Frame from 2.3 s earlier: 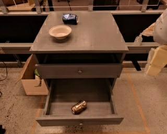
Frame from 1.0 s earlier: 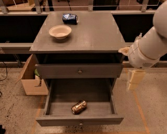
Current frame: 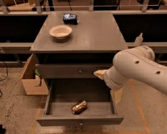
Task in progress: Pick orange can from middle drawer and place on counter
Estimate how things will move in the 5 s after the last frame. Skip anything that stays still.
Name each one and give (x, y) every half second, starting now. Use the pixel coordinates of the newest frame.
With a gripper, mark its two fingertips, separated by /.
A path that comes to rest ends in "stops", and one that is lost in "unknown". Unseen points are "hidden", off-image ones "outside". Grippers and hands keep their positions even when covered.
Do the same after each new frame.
robot gripper: (94, 73)/(117, 103) (90, 74)/(111, 103) (86, 76)/(105, 103) (77, 78)/(96, 102) (70, 82)/(90, 103) (66, 87)/(85, 106) (63, 90)/(82, 109) (62, 92)/(80, 111) (63, 95)/(79, 114) (64, 98)/(79, 115) (65, 100)/(79, 115)

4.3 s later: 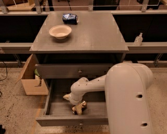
orange can: (79, 107) (79, 107) (79, 106) (78, 105) (78, 105) (80, 105) (84, 103) (80, 99) (70, 102) (68, 107) (67, 111)
robot gripper: (63, 97)/(80, 115) (65, 100)/(79, 115) (67, 104)/(76, 114) (67, 105)/(74, 113) (67, 105)/(74, 113) (69, 104)/(74, 112) (73, 101)/(77, 108) (76, 97)/(77, 102) (73, 95)/(74, 97) (84, 90)/(84, 92) (89, 87)/(89, 89)

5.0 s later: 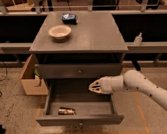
robot gripper: (89, 87)/(89, 89) (82, 80)/(86, 97) (76, 79)/(82, 103) (71, 82)/(77, 107) (68, 84)/(73, 109) (66, 87)/(71, 111) (65, 90)/(69, 112) (65, 91)/(68, 114) (64, 93)/(67, 114) (66, 96)/(68, 115) (67, 98)/(69, 115)

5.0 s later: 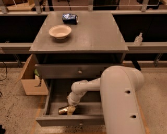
orange can: (66, 110) (66, 109) (66, 109) (66, 108) (68, 108) (73, 108) (82, 103) (89, 97) (93, 89) (94, 87) (96, 84)
robot gripper: (67, 98)/(69, 115) (69, 102)/(71, 115) (70, 104)/(72, 114) (70, 104)/(72, 113) (72, 104)/(74, 113) (77, 103)/(79, 112) (87, 98)/(89, 108) (95, 92)/(97, 102) (100, 84)/(101, 94) (101, 81)/(103, 91) (102, 78)/(105, 88)

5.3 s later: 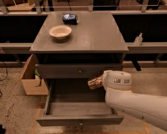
orange can: (97, 82) (99, 73) (102, 63) (102, 54) (103, 44) (100, 39) (98, 36) (96, 35) (95, 34) (94, 34) (94, 36)
robot gripper: (103, 74)/(107, 84) (105, 64)/(109, 74) (107, 53)/(112, 63) (107, 43)/(113, 52) (105, 31)/(113, 40) (100, 27)/(109, 33) (96, 25)/(106, 30) (93, 24)/(103, 29) (90, 25)/(101, 29) (87, 24)/(103, 29) (82, 21)/(109, 29)

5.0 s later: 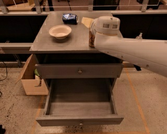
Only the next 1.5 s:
robot gripper: (82, 21)/(109, 29) (83, 18)/(111, 28) (93, 9)/(124, 23) (102, 1)/(136, 18)

